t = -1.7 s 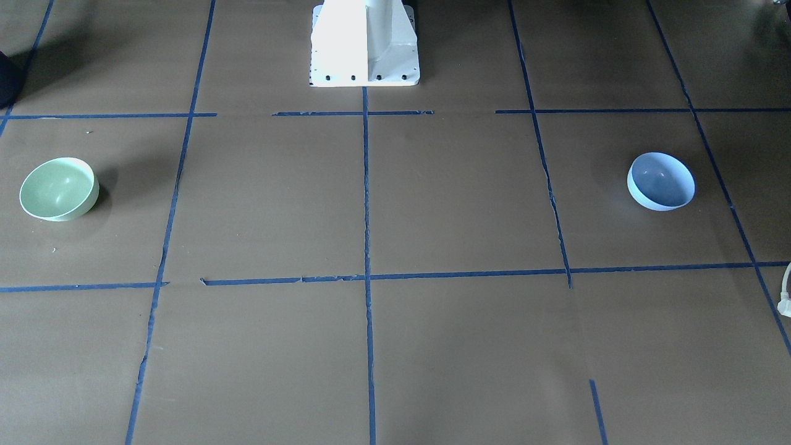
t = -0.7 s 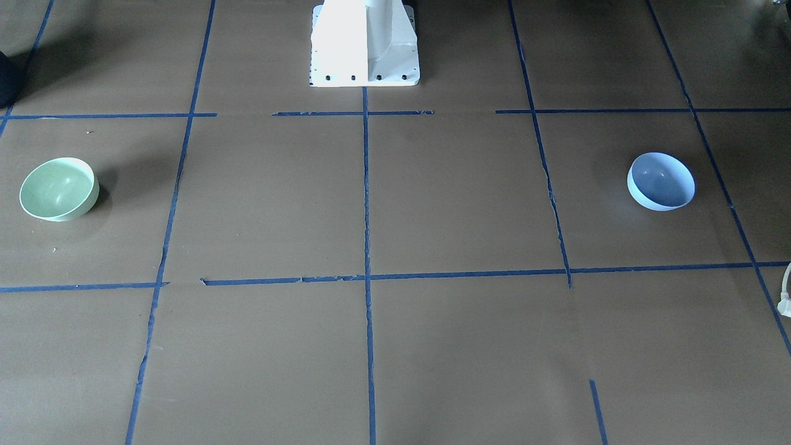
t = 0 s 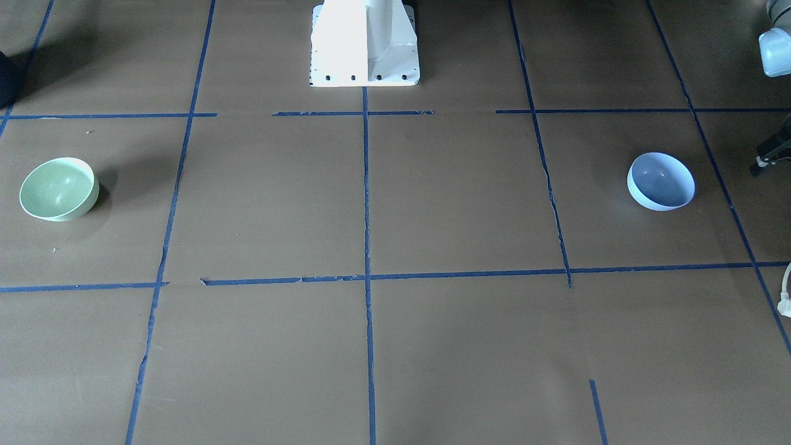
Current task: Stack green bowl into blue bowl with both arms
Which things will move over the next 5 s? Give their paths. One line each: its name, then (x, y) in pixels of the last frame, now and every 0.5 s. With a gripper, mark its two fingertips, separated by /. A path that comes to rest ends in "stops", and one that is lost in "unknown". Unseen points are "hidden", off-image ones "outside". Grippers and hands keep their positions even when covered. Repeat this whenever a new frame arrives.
blue bowl: (661, 182) (661, 182) (661, 182) (641, 188) (569, 193) (426, 192) (380, 190) (366, 187) stops
robot's left gripper: outside/(751, 174) (718, 195)/(680, 192) (691, 193)/(662, 191) (670, 192)/(668, 192) (605, 204)/(603, 204) (444, 194)/(442, 195) (393, 186)/(391, 186) (394, 183)/(385, 184) (470, 172)/(432, 174) (656, 174)/(607, 168) outside/(789, 150)

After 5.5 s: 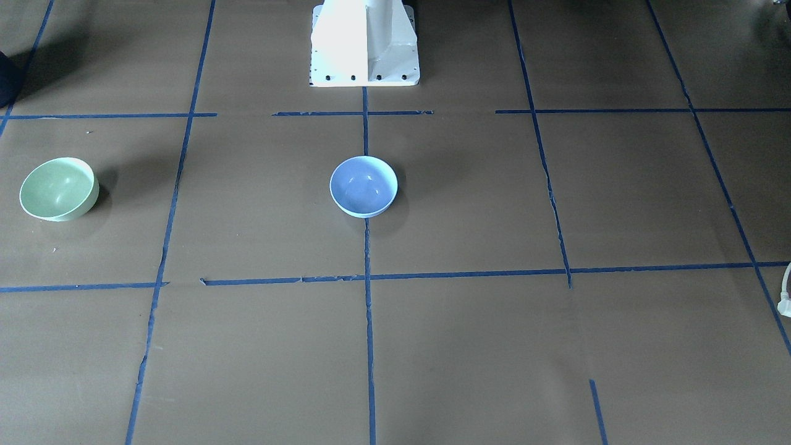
green bowl: (59, 189) (62, 189) (64, 188) (105, 192) (181, 199) (291, 196) (324, 189) (357, 182) stops
robot's right gripper: outside (40, 193)/(1, 201) (57, 192)/(33, 196) (56, 188)/(54, 188) (115, 205)/(113, 205) (262, 197)/(260, 196) (334, 173)/(331, 172) (340, 173)/(334, 172) (345, 171)/(339, 169) (349, 177)/(320, 171) (292, 204)/(246, 199)

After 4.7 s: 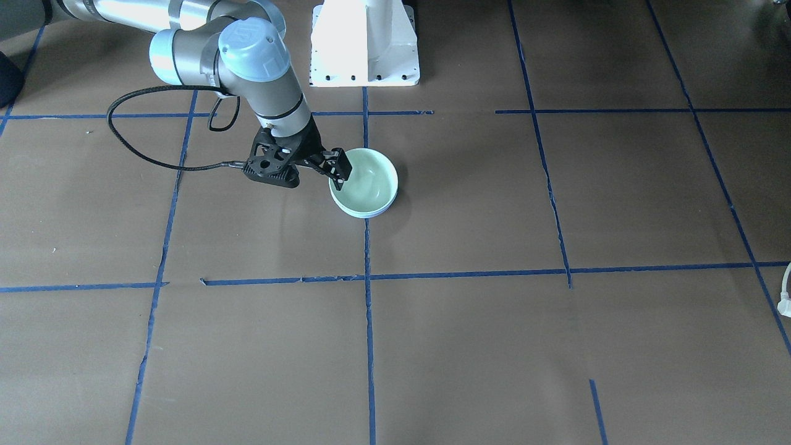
robot's right gripper: (340, 184)/(301, 177) (231, 223)/(181, 221) (25, 226)/outside outside outside outside outside outside stops

